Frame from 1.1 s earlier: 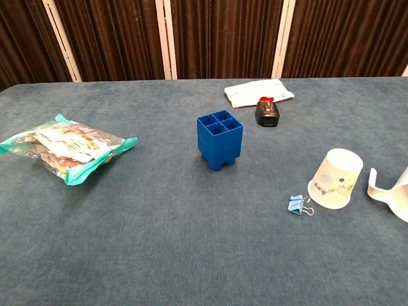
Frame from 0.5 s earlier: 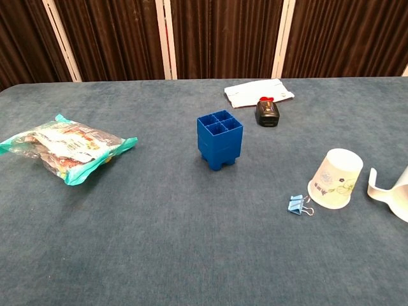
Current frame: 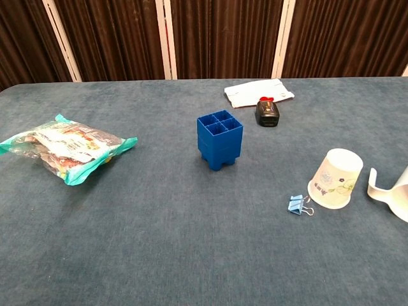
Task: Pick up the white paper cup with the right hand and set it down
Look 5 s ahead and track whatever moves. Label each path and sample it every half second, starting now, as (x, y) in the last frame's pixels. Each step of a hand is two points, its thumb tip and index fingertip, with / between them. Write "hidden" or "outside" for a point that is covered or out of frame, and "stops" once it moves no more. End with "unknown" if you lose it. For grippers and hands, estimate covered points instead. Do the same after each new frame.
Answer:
white paper cup: (335, 179) (335, 179) (335, 179) (335, 179) (335, 179) (335, 180) (332, 181) (305, 164) (310, 185) (311, 194) (309, 198)
five-fingered robot hand: outside outside (383, 156)/(351, 104) (361, 172)/(331, 124) (348, 182)/(319, 138) (342, 186)/(320, 156) (332, 181)/(316, 160) (307, 165)/(289, 142) (311, 186)/(295, 164) (313, 197)/(295, 168) (321, 209)/(289, 149)

